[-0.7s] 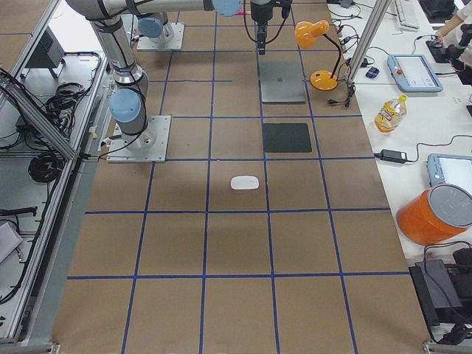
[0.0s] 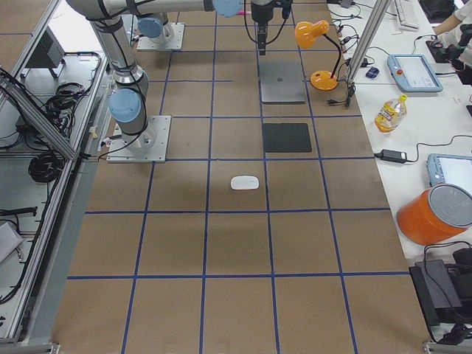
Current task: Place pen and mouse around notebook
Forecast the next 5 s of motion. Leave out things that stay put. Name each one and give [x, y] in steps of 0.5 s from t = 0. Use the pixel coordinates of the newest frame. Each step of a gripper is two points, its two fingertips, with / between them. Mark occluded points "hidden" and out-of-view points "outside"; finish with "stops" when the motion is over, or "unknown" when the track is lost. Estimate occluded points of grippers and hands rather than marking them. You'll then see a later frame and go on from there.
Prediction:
white computer mouse: [245, 183] [245, 183] [245, 183] [245, 183] [245, 183] [245, 183] [246, 181] [248, 178] [251, 176] [266, 158] [282, 140]
right gripper: [263, 55]/[263, 49] [262, 93]/[262, 85] [262, 130]/[262, 121] [258, 154]/[258, 144] [252, 170]/[252, 159] [246, 185]/[246, 173] [246, 189]/[246, 177] [248, 186]/[248, 175] [250, 183]/[250, 173] [265, 165]/[265, 155] [281, 147]/[281, 137]

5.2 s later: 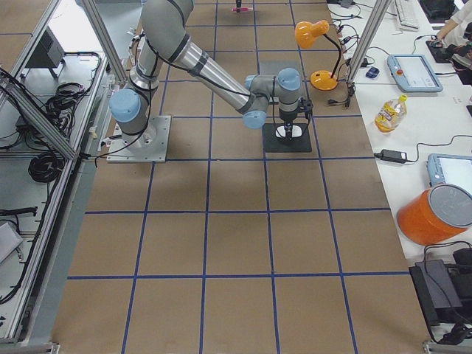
pink pen: [242, 10] [251, 9] [259, 11] [253, 30] [248, 48] [246, 60] [245, 69] [244, 78] [249, 80] stops
left gripper: [239, 11]/[239, 9] [249, 11]/[248, 9] [257, 13]/[255, 12] [254, 31]/[250, 30] [250, 49]/[246, 49] [248, 61]/[244, 61] [247, 69]/[243, 69] [247, 77]/[242, 77] [255, 77]/[240, 77] [265, 63]/[249, 60] [269, 38]/[257, 33]
right gripper: [288, 138]/[288, 128] [287, 130]/[287, 121] [285, 121]/[285, 112] [273, 93]/[273, 85] [261, 66]/[261, 59] [258, 57]/[258, 51] stops

